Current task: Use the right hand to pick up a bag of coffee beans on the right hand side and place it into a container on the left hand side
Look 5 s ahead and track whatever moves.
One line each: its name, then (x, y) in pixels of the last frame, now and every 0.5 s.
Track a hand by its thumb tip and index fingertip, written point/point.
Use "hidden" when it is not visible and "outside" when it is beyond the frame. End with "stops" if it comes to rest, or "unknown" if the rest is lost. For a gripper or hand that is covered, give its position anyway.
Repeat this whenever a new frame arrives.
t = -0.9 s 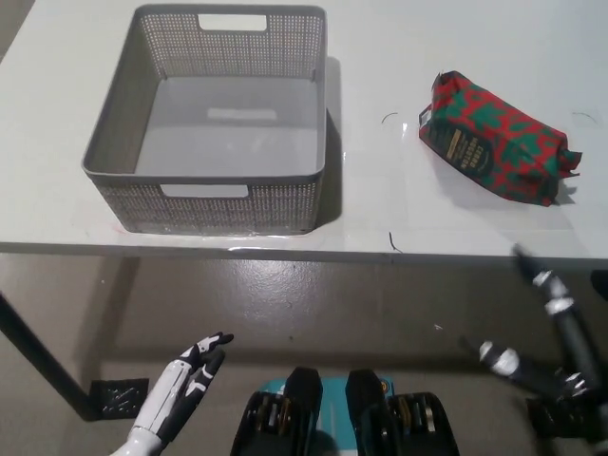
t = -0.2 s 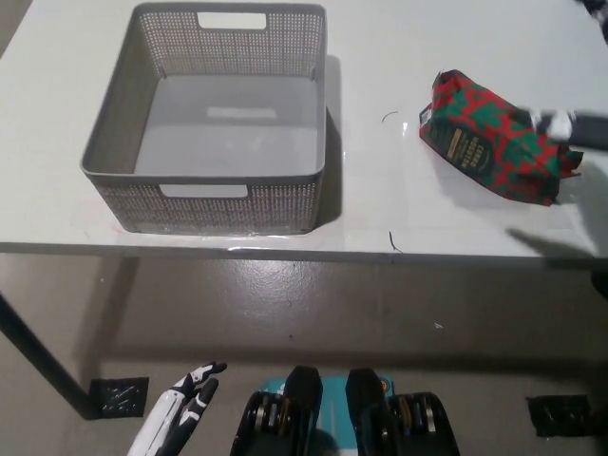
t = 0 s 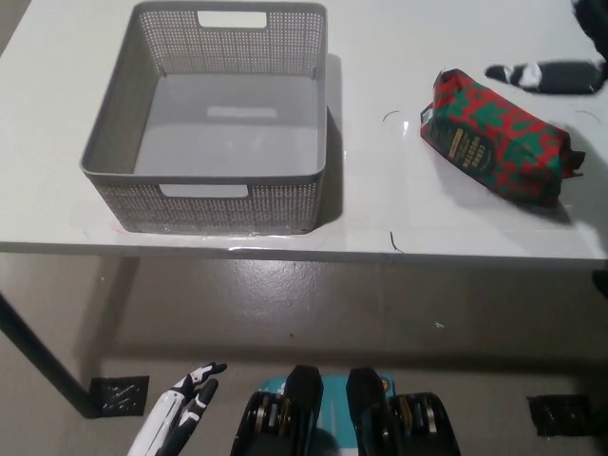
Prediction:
red and green coffee bean bag: (497, 140) (497, 140) (497, 140) (490, 142) (482, 144) (477, 132) (444, 58) hidden hidden (226, 40) (241, 113)
left robot hand: (216, 380)/(226, 366) (208, 379)/(219, 363) (205, 379)/(217, 362) (203, 374)/(215, 355) (201, 369)/(214, 350) (200, 369)/(214, 350) (200, 370)/(213, 350) (202, 370)/(215, 351) (218, 372)/(228, 353) (230, 376)/(240, 357) (239, 377)/(248, 357)
right robot hand: (486, 72)/(553, 0) (473, 48)/(524, 0) (481, 100)/(516, 31) (467, 154)/(503, 91) (465, 179)/(493, 127) (473, 159)/(495, 100) (439, 79)/(471, 18) outside outside (207, 28)/(230, 0) (230, 32)/(270, 0)

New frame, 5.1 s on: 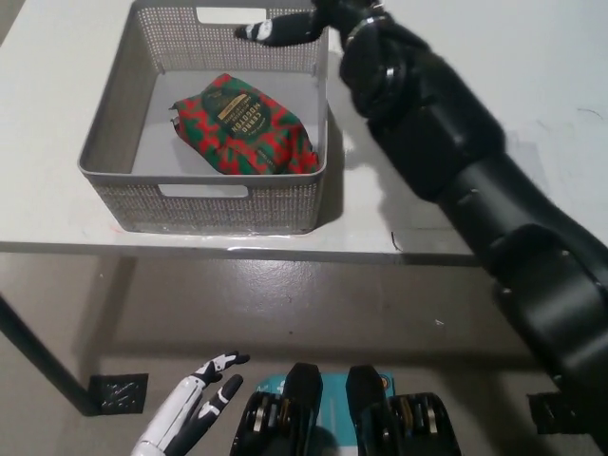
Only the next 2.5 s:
left robot hand: (240, 377)/(249, 357) (240, 380)/(249, 362) (237, 381)/(245, 364) (228, 367)/(238, 351) (222, 345)/(233, 328) (219, 333)/(232, 316)
right robot hand: (236, 32)/(280, 0) (338, 0)/(409, 0) (470, 89)/(554, 39) (443, 313)/(495, 217) (402, 380)/(439, 307) (400, 368)/(435, 294)

